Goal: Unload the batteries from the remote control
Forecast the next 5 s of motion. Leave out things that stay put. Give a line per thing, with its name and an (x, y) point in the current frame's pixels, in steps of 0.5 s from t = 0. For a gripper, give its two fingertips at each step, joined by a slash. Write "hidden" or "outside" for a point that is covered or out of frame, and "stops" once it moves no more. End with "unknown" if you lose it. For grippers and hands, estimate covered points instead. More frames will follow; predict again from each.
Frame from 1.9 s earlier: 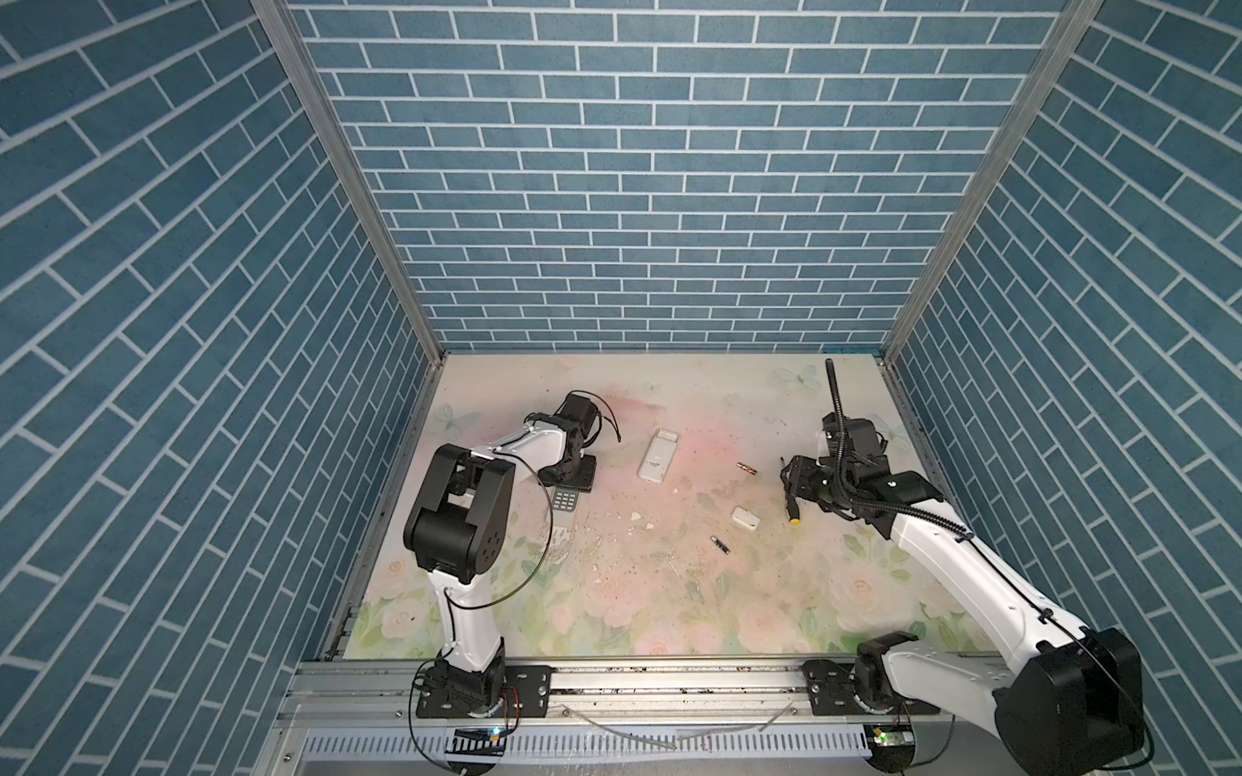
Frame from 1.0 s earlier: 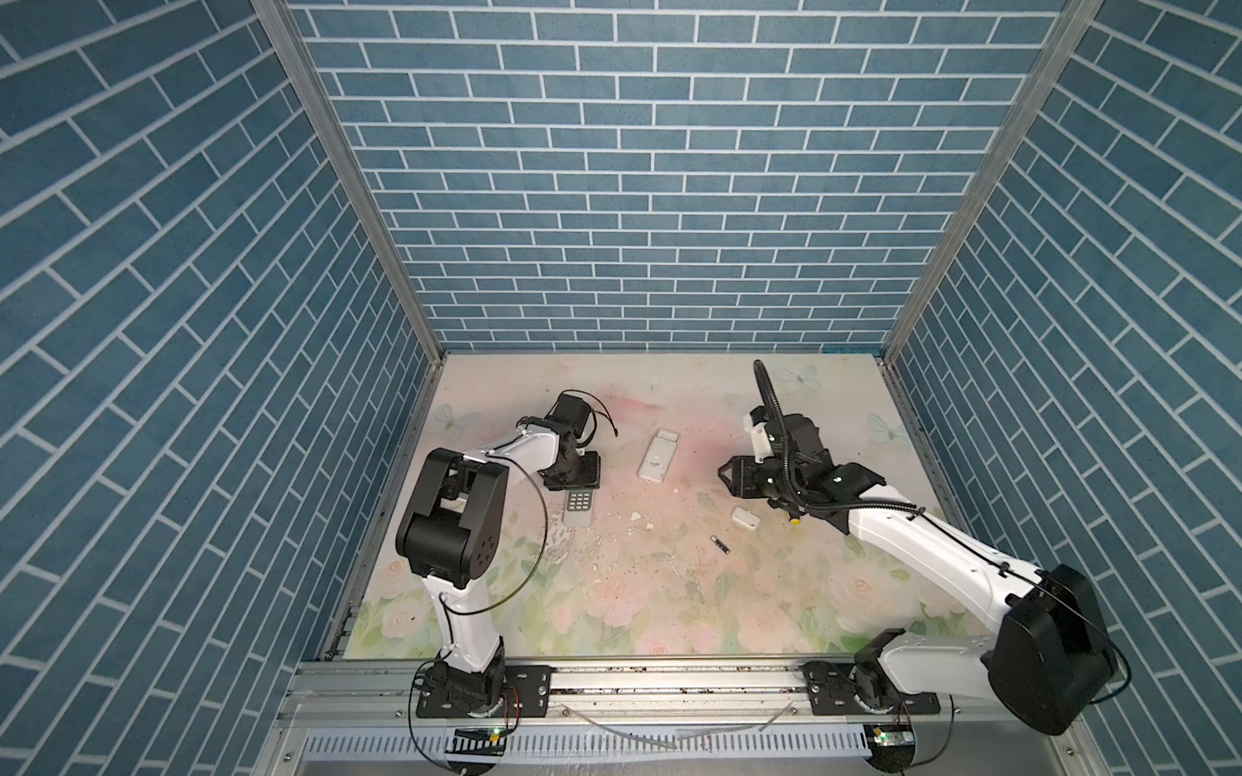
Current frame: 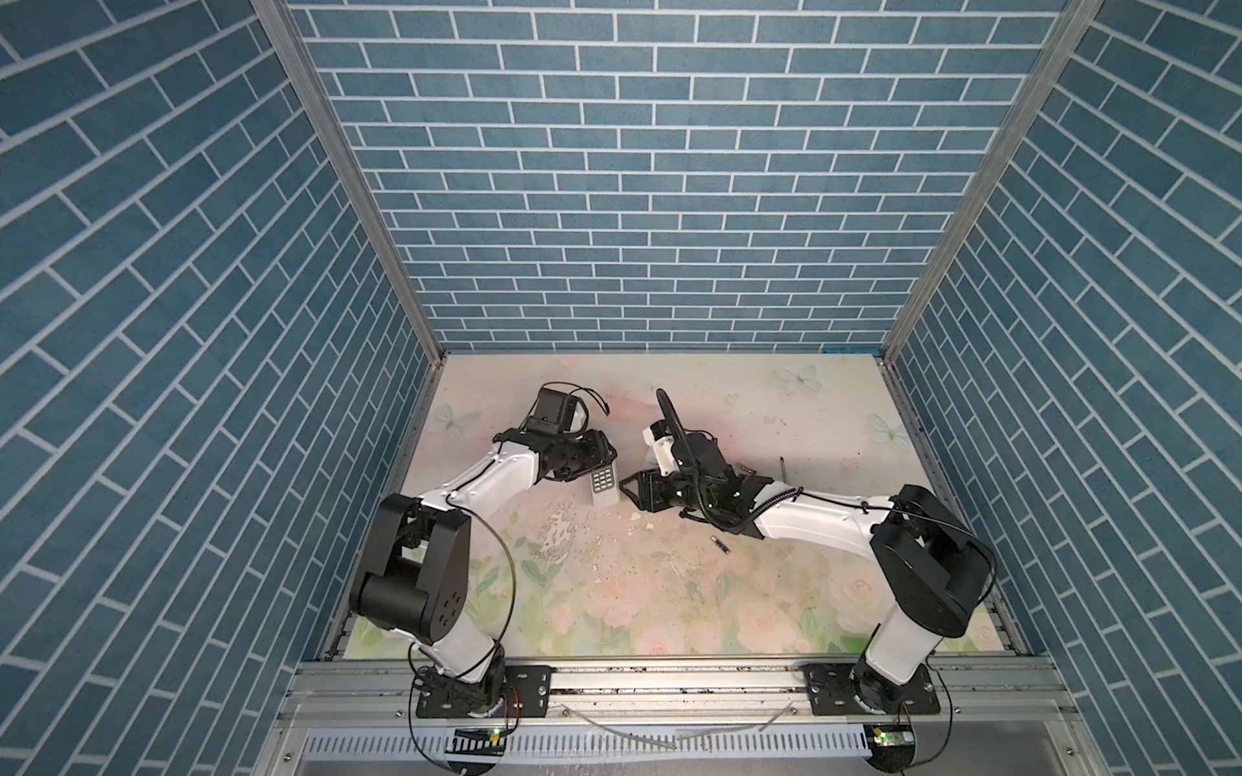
white remote control with grey buttons: (603, 481) (609, 476) (612, 473) (613, 472) (630, 468) (650, 456) hidden hidden (626, 467) (622, 462) (620, 459)
robot's left gripper: (593, 463)/(615, 453) (594, 458)/(615, 447) (596, 453)/(615, 441) (594, 453)/(616, 439) (571, 440)/(599, 424) (569, 454)/(595, 434) (586, 454)/(605, 427) (604, 456)/(617, 434) (614, 458)/(624, 439) (616, 454)/(624, 436) (617, 447)/(622, 436)
robot's right gripper: (619, 486)/(638, 482) (606, 480)/(623, 476) (602, 479)/(611, 478) (603, 479)/(608, 479) (627, 493)/(632, 491) (660, 471)/(666, 467) (651, 480)/(656, 474) (645, 482)/(649, 476) (636, 472)/(639, 465) stops

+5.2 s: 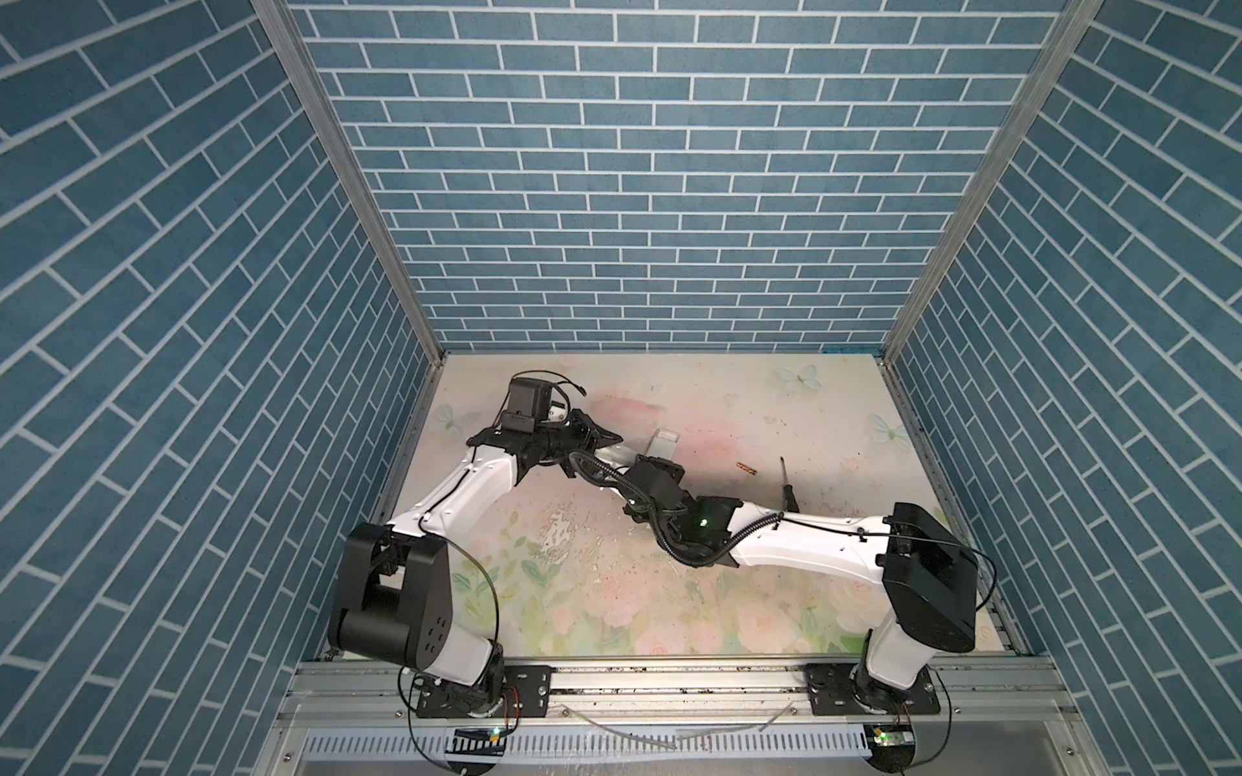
white remote control with grey buttons: (619, 458) (619, 455) (619, 453) (620, 448) (621, 439) (622, 430) (627, 424) (637, 420) stops
white battery cover: hidden hidden hidden (639, 452) (640, 446) (644, 438) (651, 428) (662, 423) stops
robot's left gripper: (618, 446)/(621, 438) (618, 447)/(620, 440) (619, 440)/(622, 434) (621, 436)/(623, 430) (619, 428)/(621, 422) (614, 414)/(616, 408) (616, 408)/(616, 404) (625, 402)/(625, 398) stops
robot's right gripper: (635, 464)/(638, 458) (637, 463)/(640, 457) (636, 461)/(642, 449) (633, 463)/(647, 441) (642, 466)/(658, 440) (659, 485)/(681, 458) (681, 450)/(703, 444) (682, 420)/(698, 423) (664, 413)/(678, 417) (658, 412)/(672, 416) (654, 410)/(667, 414)

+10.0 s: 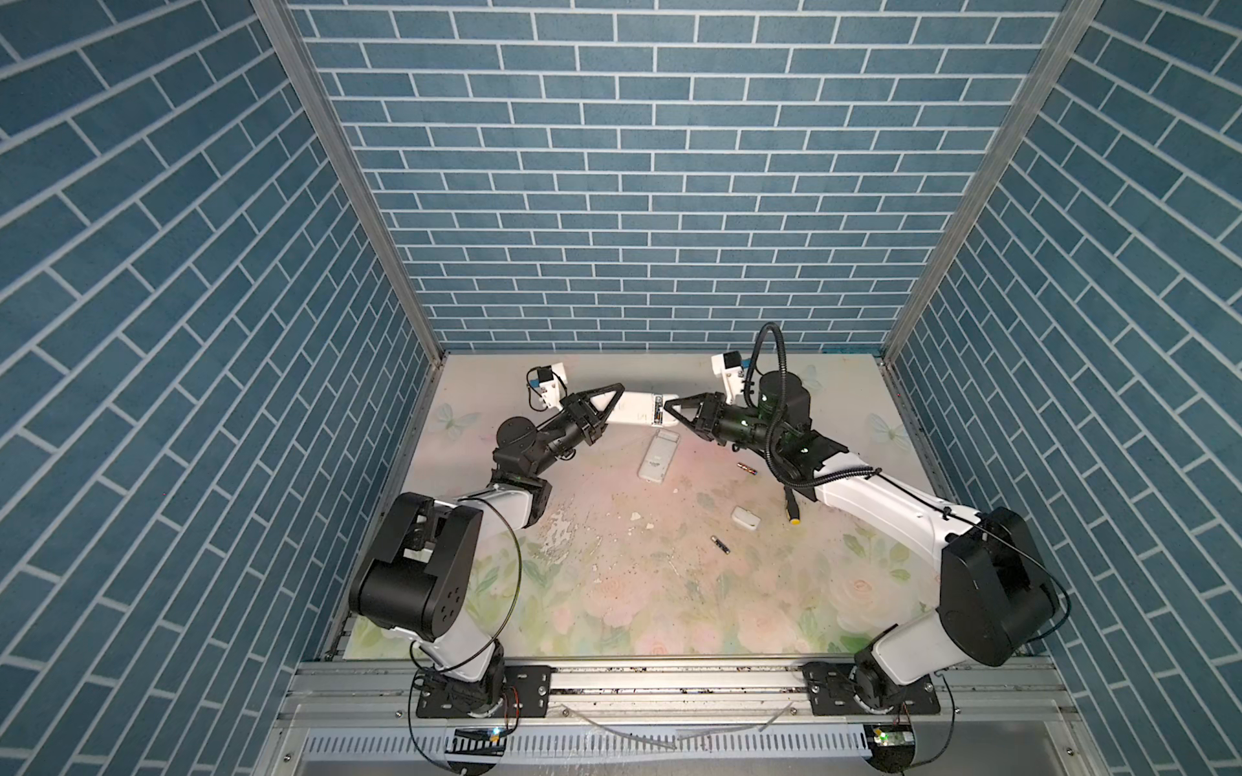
white remote control with grey buttons: (633, 407) (631, 407) (632, 409) (633, 409) (632, 409) (631, 409) (631, 410) (628, 413) (625, 417) (622, 458) (619, 509)
white battery cover: (671, 411) (668, 409) (669, 411) (670, 411) (670, 412) (670, 413) (670, 413) (689, 460) (746, 536) (761, 549) (761, 549)
robot's left gripper: (622, 390)/(622, 387) (619, 389)/(619, 386) (620, 390)/(619, 387) (620, 391)/(620, 388) (620, 391)/(620, 388) (619, 391)/(619, 388) (618, 392)/(618, 389) (612, 397)/(612, 394) (612, 399)/(612, 396) (611, 418)/(611, 414) (603, 483)/(604, 479)
robot's right gripper: (664, 406)/(667, 408) (663, 404)/(664, 406) (666, 405)/(667, 407) (667, 405)/(668, 407) (666, 405)/(668, 408) (667, 406)/(669, 407) (667, 406)/(668, 408) (674, 395)/(674, 396) (677, 401)/(678, 402) (689, 412)/(690, 413) (699, 426)/(701, 427)

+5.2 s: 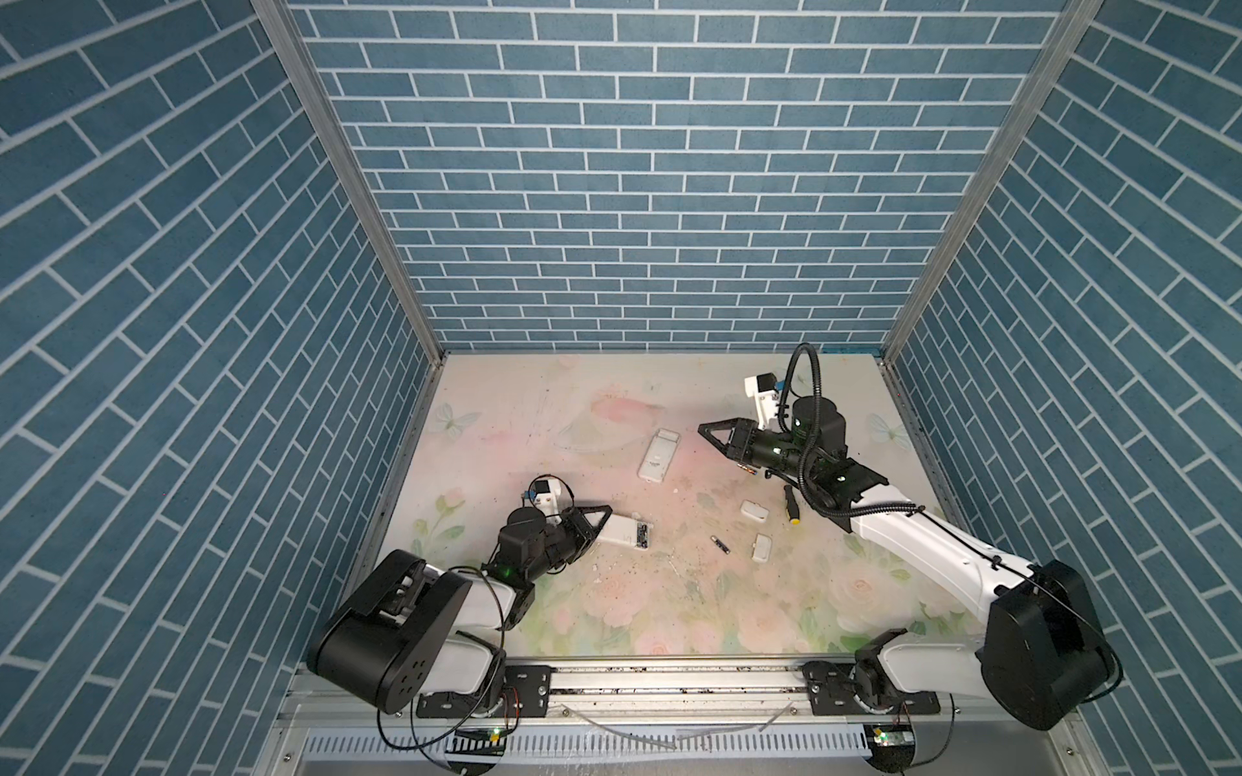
white remote control with grey buttons: (617, 530) (612, 538) (612, 546) (617, 552) stops
black and yellow screwdriver: (790, 493) (790, 493) (790, 493) (790, 493) (790, 493) (790, 493) (790, 493) (790, 493) (790, 493) (790, 493) (757, 479)
robot's left gripper: (608, 513)/(610, 509) (604, 523)/(607, 519) (601, 531)/(607, 525) (599, 544)/(612, 533) (568, 557)/(587, 541) (555, 568)/(577, 554) (569, 530)/(583, 525) (584, 510)/(602, 506) (588, 500)/(607, 496) (593, 495)/(613, 491) (620, 475)/(640, 471)
robot's right gripper: (700, 427)/(703, 429) (705, 437)/(709, 439) (708, 441)/(712, 443) (708, 442)/(712, 443) (708, 443)/(713, 445) (717, 455)/(723, 457) (773, 485)/(786, 488) (788, 500)/(806, 503) (785, 504)/(803, 508) (787, 506)/(797, 508) (774, 481)/(785, 482)

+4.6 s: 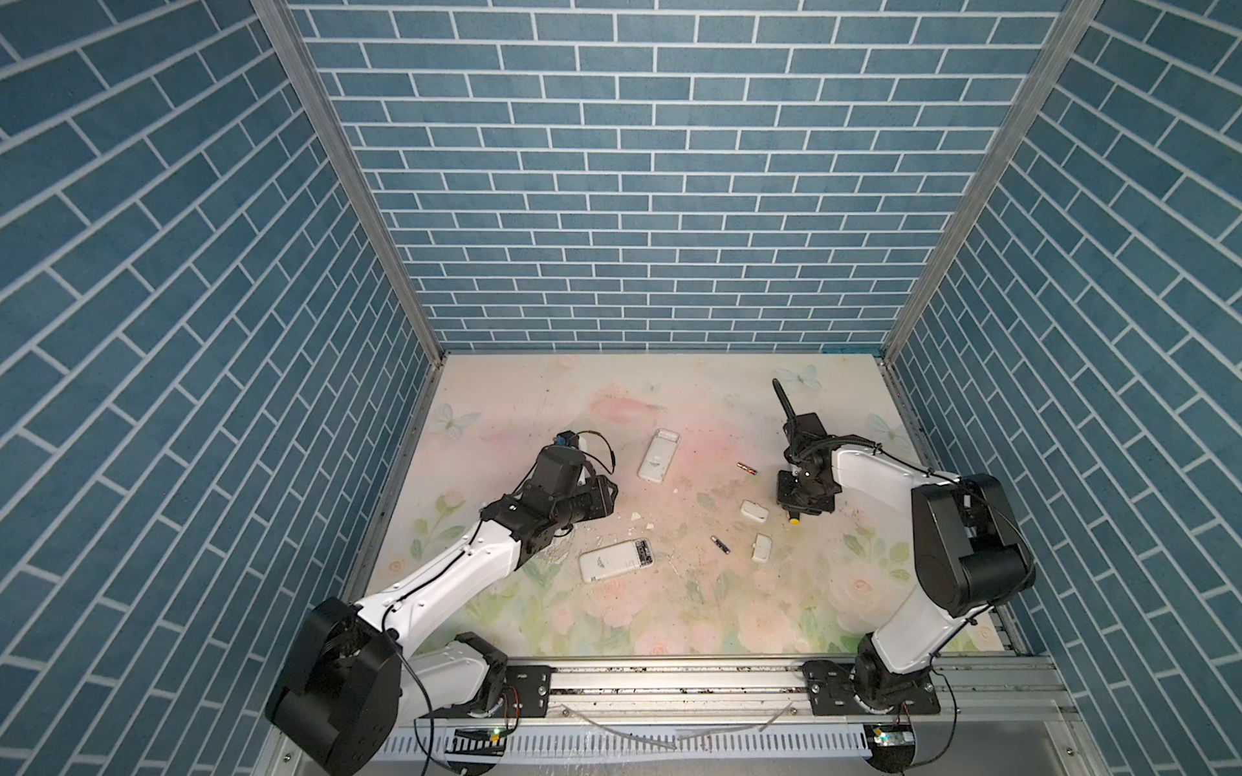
black and yellow screwdriver: (790, 493) (749, 475) (710, 468) (697, 469) (690, 469) (684, 466) (680, 451) (676, 424) stops
robot's left gripper: (597, 492)/(616, 488) (627, 473)/(646, 468) (668, 467)/(685, 463) (683, 463)/(699, 459) (689, 465)/(701, 463) (695, 461)/(700, 460) (690, 441)/(694, 439) (680, 413)/(683, 411) (683, 410)/(685, 408) (687, 415)/(689, 413) (690, 418)/(691, 415)
robot's right gripper: (787, 506)/(798, 508) (758, 484)/(768, 484) (709, 487)/(717, 484) (699, 490)/(707, 488) (691, 491)/(699, 488) (689, 489)/(698, 486) (683, 469)/(703, 462) (687, 471)/(703, 470) (685, 447)/(695, 446) (682, 435)/(688, 434) (685, 434)/(690, 433)

